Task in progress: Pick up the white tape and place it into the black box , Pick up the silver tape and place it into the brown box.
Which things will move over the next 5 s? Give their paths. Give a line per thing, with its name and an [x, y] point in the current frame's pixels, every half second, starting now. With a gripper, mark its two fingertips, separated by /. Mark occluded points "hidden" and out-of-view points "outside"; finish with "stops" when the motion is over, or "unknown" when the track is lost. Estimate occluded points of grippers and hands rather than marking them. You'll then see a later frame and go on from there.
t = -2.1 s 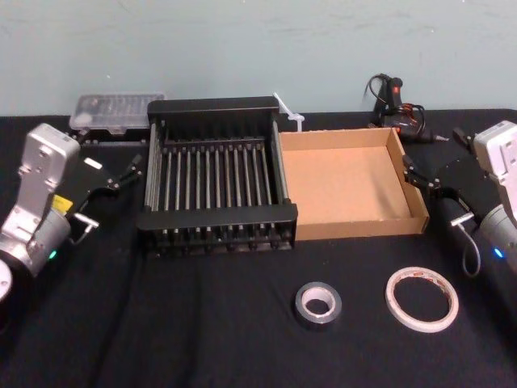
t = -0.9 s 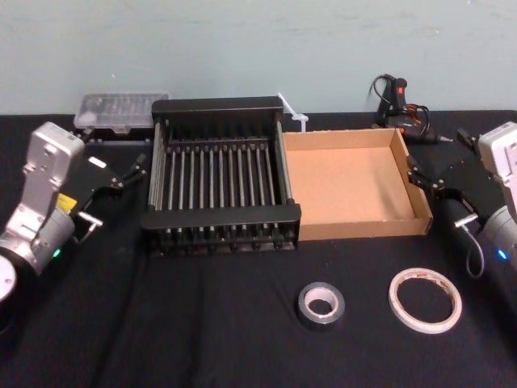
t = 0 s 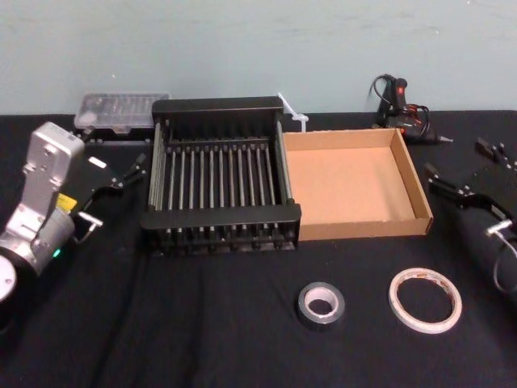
robot's right gripper: [430, 167]/[478, 146] [444, 219]/[489, 199] [435, 256]/[476, 234] [429, 276]/[466, 253] [424, 286]/[461, 262] [422, 289]/[458, 266] [421, 290]/[457, 266] [422, 290]/[458, 266] [428, 285]/[450, 270] [439, 280]/[444, 276] [440, 280]/[444, 277]

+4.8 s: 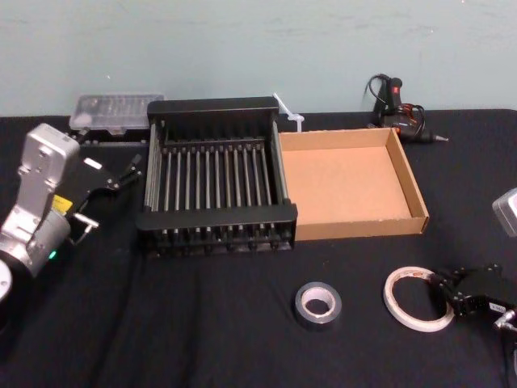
white tape roll: [420, 299] [420, 289] [401, 249] [382, 210] [338, 184] [301, 171] [272, 165] [259, 175] [258, 187] stops
robot's right gripper: [440, 280]/[444, 277] [440, 269]/[445, 266] [437, 227]/[441, 224] [404, 188]/[409, 185] [351, 158]/[355, 155] [307, 143]/[311, 140] [275, 138]/[278, 134] [275, 139]/[280, 133] [267, 146]/[285, 126] [262, 152]/[293, 120] [291, 148]/[323, 117]

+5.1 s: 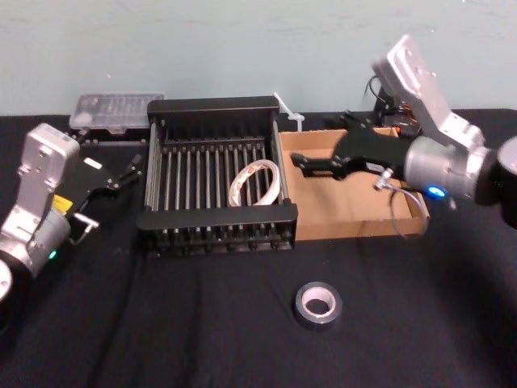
silver tape roll: [318, 306] [318, 306] [318, 306] [318, 306] [318, 306] [319, 306] [321, 306] [324, 302] [327, 299] [331, 275] [350, 203]
robot's right gripper: [300, 156]/[331, 124] [332, 226]/[358, 189] [330, 278]/[354, 239] [323, 292]/[346, 254] [319, 297]/[341, 260] [317, 300]/[339, 263] [318, 298]/[338, 264] [323, 289]/[333, 272] [328, 284]/[332, 277] [330, 267]/[335, 260] [357, 188]/[363, 183]

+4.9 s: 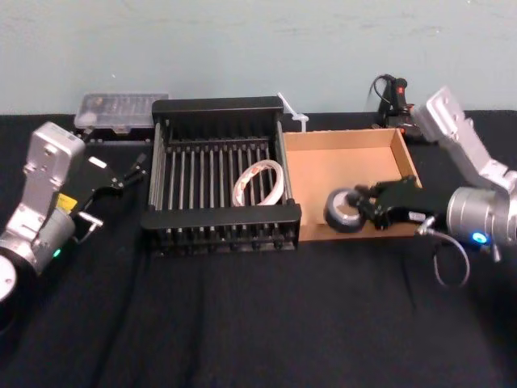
silver tape roll: [347, 210] [363, 173] [361, 174] [355, 202] stops
robot's right gripper: [348, 206]/[354, 201] [371, 163]/[378, 159] [371, 164]/[378, 160] [367, 166]/[379, 160] [357, 171]/[386, 155] [354, 173]/[390, 153] [360, 165]/[397, 144] [380, 149]/[428, 127] [385, 161]/[433, 141] stops

